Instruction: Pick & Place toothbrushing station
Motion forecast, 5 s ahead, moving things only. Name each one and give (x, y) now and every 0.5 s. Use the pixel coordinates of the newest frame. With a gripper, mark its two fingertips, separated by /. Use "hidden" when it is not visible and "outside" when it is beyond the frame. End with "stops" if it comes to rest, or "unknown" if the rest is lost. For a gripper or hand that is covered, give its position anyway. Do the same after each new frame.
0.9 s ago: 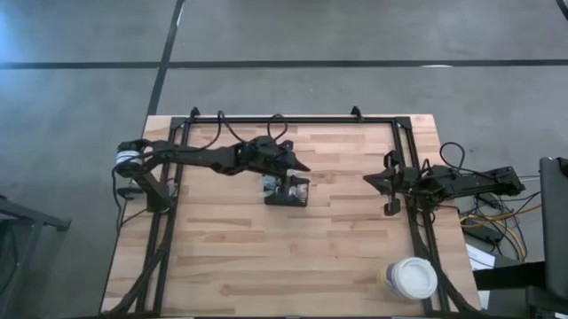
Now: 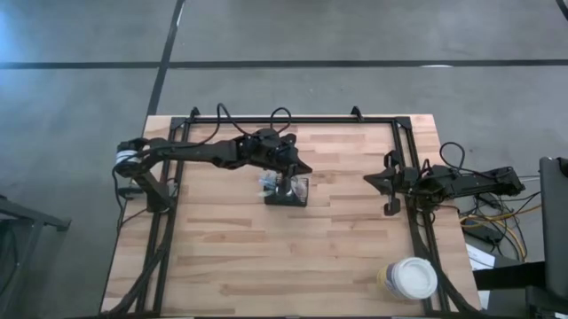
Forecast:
robot's left gripper: (312, 166)/(312, 167) (315, 171)/(315, 171) (318, 177)/(317, 178) (321, 173)/(319, 185) (322, 164)/(318, 182) (279, 161)/(277, 170) (226, 162)/(226, 163) (220, 173)/(220, 173) (223, 180)/(223, 180) stops

